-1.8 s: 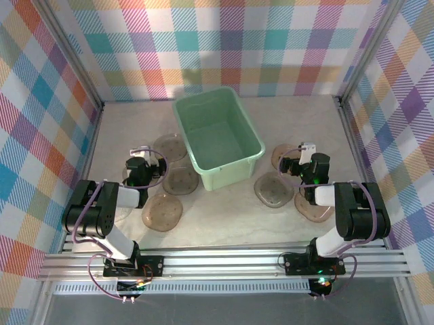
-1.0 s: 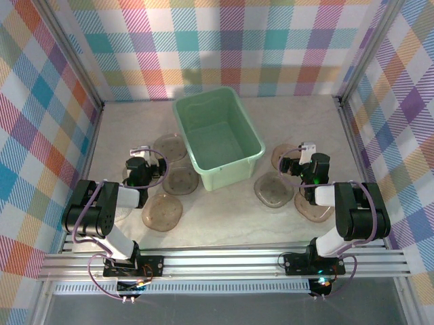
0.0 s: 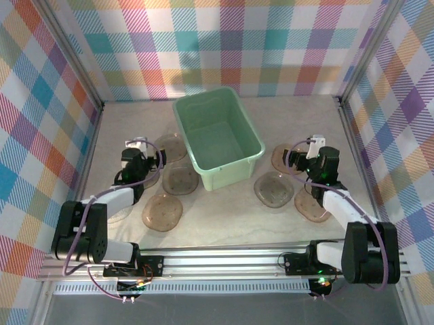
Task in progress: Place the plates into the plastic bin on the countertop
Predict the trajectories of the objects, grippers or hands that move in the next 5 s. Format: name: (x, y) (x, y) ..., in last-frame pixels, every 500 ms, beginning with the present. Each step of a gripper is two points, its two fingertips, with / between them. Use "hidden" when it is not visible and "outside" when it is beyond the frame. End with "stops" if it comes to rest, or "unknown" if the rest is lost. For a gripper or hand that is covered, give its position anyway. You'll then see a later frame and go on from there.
pinkish-brown translucent plate: (289, 159) (289, 159) (289, 159) (289, 159) (289, 159) (289, 159) (288, 158) (291, 146) (278, 110) (237, 99) (219, 110)
robot's left gripper: (136, 152)/(159, 150) (144, 118)/(166, 113) (159, 127)/(180, 123) (159, 122)/(181, 119) (161, 121)/(182, 118) (161, 122)/(182, 119) (159, 124)/(181, 122) (149, 127)/(170, 120) (162, 128)/(180, 122) (166, 124)/(184, 118) (176, 128)/(192, 121)
robot's right gripper: (288, 150)/(311, 150) (291, 145)/(310, 153) (303, 148)/(311, 156) (303, 154)/(311, 159) (302, 160)/(309, 165) (302, 162)/(306, 165) (303, 161)/(304, 162) (305, 155)/(305, 155) (301, 118)/(301, 118) (252, 100)/(252, 100) (239, 117)/(239, 117)

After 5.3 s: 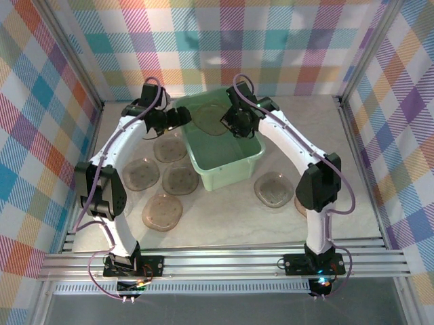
pinkish-brown translucent plate: (212, 119) (217, 129) (221, 132) (228, 123) (226, 124) (217, 129) (219, 134) stops
green plastic bin: (218, 137) (218, 137) (221, 137) (227, 137) stops
robot's left gripper: (172, 127)/(189, 119) (171, 102)/(189, 97) (181, 108)/(196, 104) (183, 119)/(196, 114) (183, 116)/(197, 109) (175, 109)/(190, 101) (167, 108)/(182, 100) (165, 110)/(181, 102) (164, 112)/(180, 104) (163, 111)/(179, 104) (151, 119)/(167, 109)
robot's right gripper: (230, 127)/(230, 127) (235, 137)/(235, 137) (240, 135)/(240, 135) (246, 125)/(246, 125) (242, 127)/(242, 127) (234, 133)/(234, 133) (232, 142)/(232, 142) (230, 144)/(230, 144) (225, 139)/(231, 146) (222, 122)/(235, 133) (223, 109)/(242, 115)

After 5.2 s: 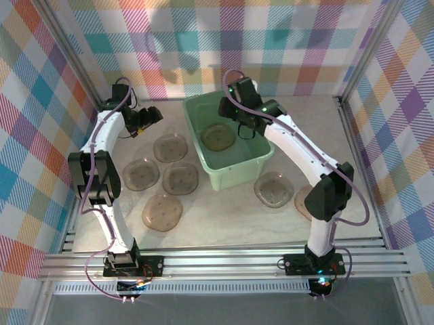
gray translucent plate: (170, 148) (170, 148) (170, 148) (171, 148) (173, 148) (173, 143) (167, 114) (177, 98) (188, 100) (194, 102) (200, 104)
robot's left gripper: (144, 130)/(159, 120) (148, 149)/(161, 144) (151, 151)/(162, 147) (155, 152)/(162, 150) (159, 152)/(161, 151) (158, 148)/(159, 148) (144, 121)/(144, 121) (158, 98)/(158, 98) (172, 100)/(173, 100) (176, 100)/(176, 100) (177, 98)/(178, 98)
robot's right gripper: (227, 106)/(245, 110) (231, 110)/(246, 111) (230, 111)/(244, 112) (230, 116)/(242, 117) (230, 117)/(242, 118) (230, 118)/(242, 119) (222, 117)/(235, 117) (204, 98)/(213, 96) (208, 102)/(215, 101) (211, 103)/(216, 102) (212, 103)/(213, 103)

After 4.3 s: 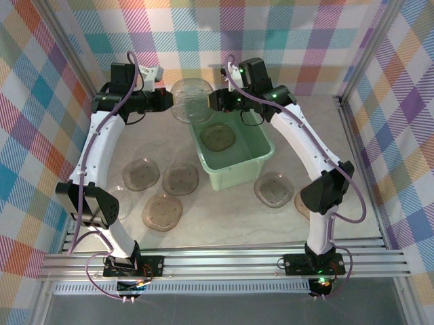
gray translucent plate: (192, 101) (197, 103) (203, 105) (209, 110) (216, 120) (221, 129) (219, 133) (218, 136) stops
robot's left gripper: (174, 100)/(175, 100) (177, 99)/(177, 99) (168, 95)/(183, 95) (153, 90)/(170, 87) (150, 99)/(166, 94) (144, 105)/(159, 98) (144, 107)/(159, 100) (141, 108)/(156, 102) (142, 112)/(156, 105) (142, 113)/(157, 106) (141, 116)/(156, 109)
robot's right gripper: (210, 101)/(217, 100) (212, 103)/(214, 103) (214, 104)/(214, 104) (227, 126)/(227, 126) (236, 131)/(236, 131) (227, 138)/(228, 138) (224, 139)/(224, 139) (224, 145)/(224, 145) (221, 141)/(223, 147) (218, 133)/(227, 152) (220, 127)/(233, 146)

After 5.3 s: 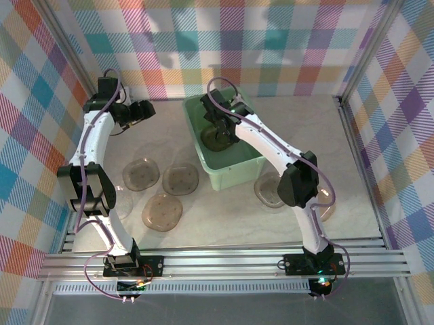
gray translucent plate: (141, 174) (141, 174) (141, 174) (141, 174) (142, 174) (142, 174) (145, 173) (140, 165) (145, 119) (167, 96) (183, 92)
robot's left gripper: (136, 121)/(151, 113) (127, 153)/(142, 144) (122, 167)/(135, 159) (121, 175)/(134, 169) (123, 180)/(135, 175) (126, 180)/(132, 178) (129, 176)/(130, 176) (124, 166)/(124, 166) (119, 129)/(119, 129) (151, 95)/(151, 95) (165, 94)/(165, 94)
robot's right gripper: (217, 115)/(237, 130) (217, 96)/(239, 99) (218, 92)/(234, 94) (216, 92)/(231, 94) (216, 94)/(230, 95) (215, 95)/(229, 96) (214, 95)/(228, 97) (213, 96)/(226, 97) (201, 91)/(211, 90) (198, 93)/(205, 91) (202, 96)/(206, 95)

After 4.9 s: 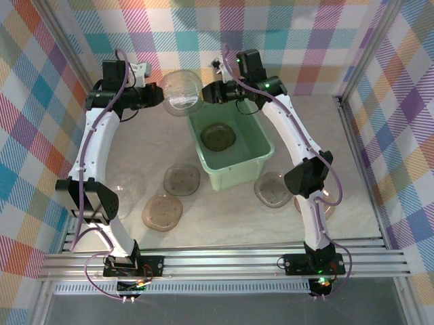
gray translucent plate: (182, 93) (187, 89) (191, 93) (214, 102) (216, 110) (218, 121) (219, 131) (219, 135) stops
robot's left gripper: (164, 95)/(164, 95) (169, 90)/(169, 90) (158, 87)/(173, 84) (150, 87)/(166, 84) (143, 103)/(159, 98) (138, 108)/(154, 102) (136, 111)/(152, 105) (135, 115)/(151, 109) (135, 119)/(150, 113) stops
robot's right gripper: (201, 95)/(206, 94) (206, 94)/(206, 94) (210, 98)/(210, 98) (228, 115)/(228, 115) (228, 123)/(228, 123) (232, 136)/(232, 136) (228, 139)/(228, 139) (226, 146)/(226, 146) (221, 148)/(221, 148) (219, 145)/(221, 151) (216, 132)/(227, 151)

